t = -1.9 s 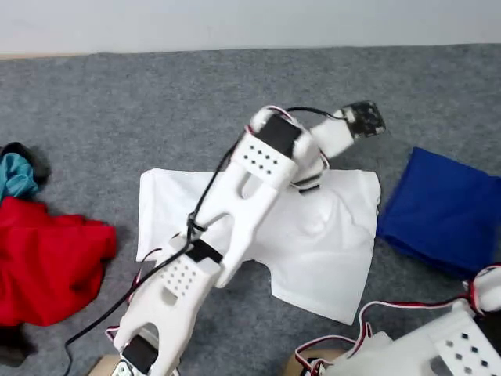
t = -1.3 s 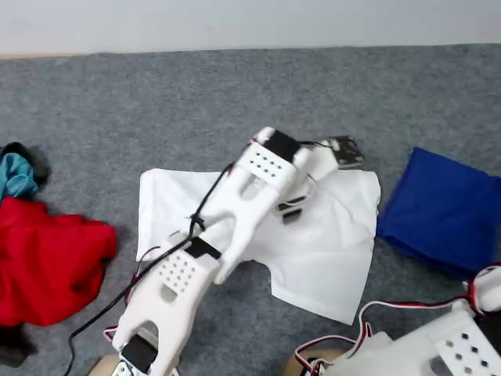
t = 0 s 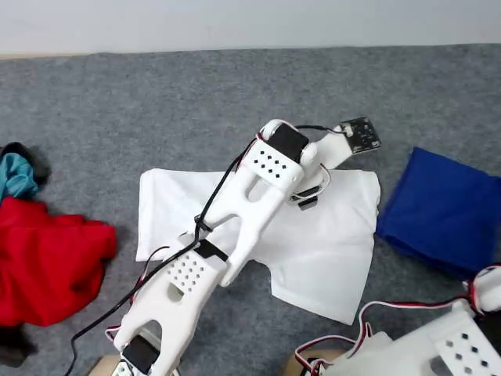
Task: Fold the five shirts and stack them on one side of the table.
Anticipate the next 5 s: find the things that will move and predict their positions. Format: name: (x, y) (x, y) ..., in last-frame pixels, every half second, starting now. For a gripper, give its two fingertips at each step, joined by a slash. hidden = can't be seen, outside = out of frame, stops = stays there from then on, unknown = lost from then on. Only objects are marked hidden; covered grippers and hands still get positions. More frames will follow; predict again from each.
white shirt: (270, 231) (270, 231) (270, 231) (270, 231) (270, 231) (270, 231) (269, 230) (269, 228) (264, 221) (258, 214) (258, 212)
left gripper: (288, 210)/(283, 205) (260, 206)/(254, 202) (265, 217)/(259, 212) (281, 209)/(276, 204) (296, 258)/(291, 242) (311, 322)/(305, 294) (316, 312)/(311, 292) (320, 301)/(317, 290) (320, 268)/(317, 262) (309, 224)/(305, 218) (294, 209)/(286, 199)

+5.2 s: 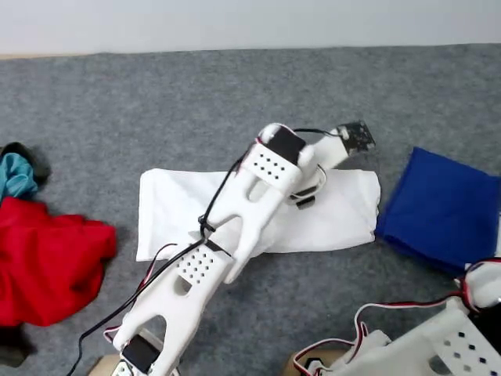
white shirt: (258, 212) (258, 212) (258, 212) (258, 212) (258, 212) (256, 212) (231, 210) (220, 208) (248, 207) (270, 206) (278, 205)
left gripper: (287, 207)/(278, 193) (237, 198)/(220, 189) (186, 190)/(161, 184) (160, 206)/(133, 203) (161, 219)/(134, 216) (156, 219)/(147, 217) (124, 210)/(119, 209) (115, 198)/(109, 196) (197, 196)/(191, 193) (269, 206)/(264, 201) (310, 210)/(305, 206)

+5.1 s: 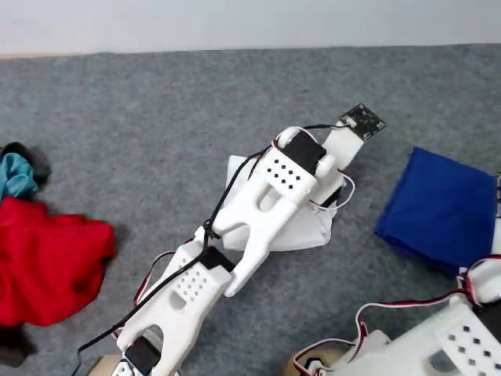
white shirt: (279, 205) (278, 208) (277, 211) (276, 213) (274, 214) (269, 216) stops
left gripper: (317, 211)/(312, 206) (312, 226)/(306, 220) (306, 240)/(299, 235) (308, 266)/(301, 259) (270, 241)/(263, 235) (225, 243)/(219, 236) (224, 191)/(217, 185) (162, 173)/(155, 170) (85, 193)/(77, 192) (72, 215)/(65, 215) (73, 219)/(66, 219)
right gripper: outside outside outside outside outside outside (442, 274)/(450, 277) (383, 237)/(391, 238) (327, 199)/(335, 198) (312, 183)/(320, 181) (308, 175)/(316, 173)

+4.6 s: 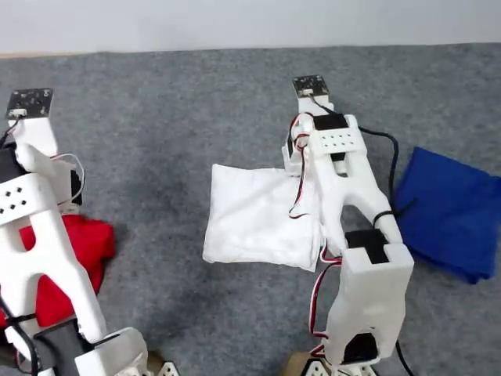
white shirt: (269, 216) (269, 216) (269, 216) (269, 216) (272, 213) (277, 208) (278, 205) (278, 205) (278, 205) (276, 203) (272, 188)
right gripper: (311, 180)/(319, 179) (308, 173)/(315, 172) (308, 184)/(320, 182) (311, 188)/(327, 186) (321, 180)/(330, 178) (331, 172)/(339, 170) (330, 171)/(341, 168) (317, 179)/(337, 177) (304, 194)/(330, 191) (296, 202)/(324, 197) (305, 184)/(323, 175)

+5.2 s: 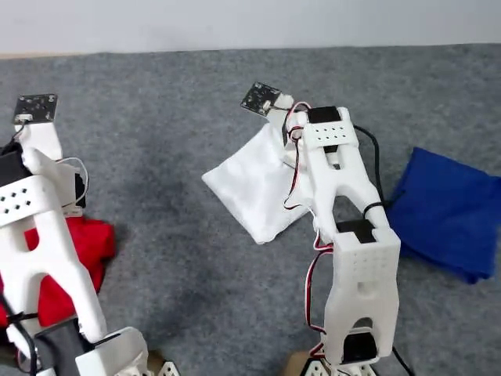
white shirt: (271, 180) (271, 180) (271, 180) (271, 178) (272, 176) (281, 172) (330, 171) (385, 172) (424, 180) (439, 192) (448, 204)
right gripper: (308, 177)/(322, 166) (306, 155)/(327, 147) (279, 162)/(304, 171) (274, 169)/(294, 180) (275, 175)/(286, 184) (297, 174)/(305, 180) (348, 162)/(356, 166) (401, 162)/(409, 165) (438, 172)/(446, 175) (453, 185)/(461, 188) (463, 200)/(470, 203)

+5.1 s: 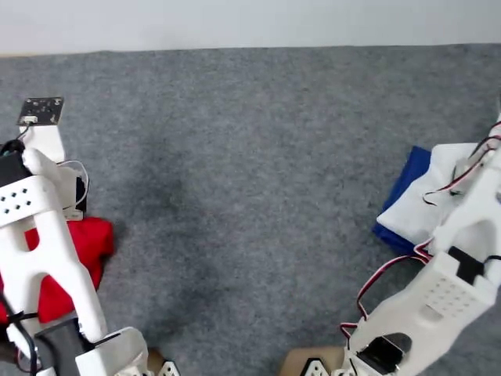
left gripper: (74, 228)/(67, 228) (74, 228)/(67, 228) (75, 228)/(67, 228) (75, 230)/(67, 230) (76, 231)/(68, 231) (76, 231)/(68, 231) (76, 231)/(68, 231) (73, 234)/(65, 234) (61, 245)/(54, 245) (50, 256)/(42, 256) (56, 274)/(48, 274)
right gripper: (465, 204)/(473, 207) (463, 202)/(479, 210) (459, 205)/(480, 217) (454, 215)/(475, 226) (476, 216)/(491, 225) (478, 199)/(491, 207) (465, 177)/(479, 185) (460, 179)/(474, 186) (455, 194)/(467, 200) (449, 209)/(461, 215) (439, 231)/(450, 236)

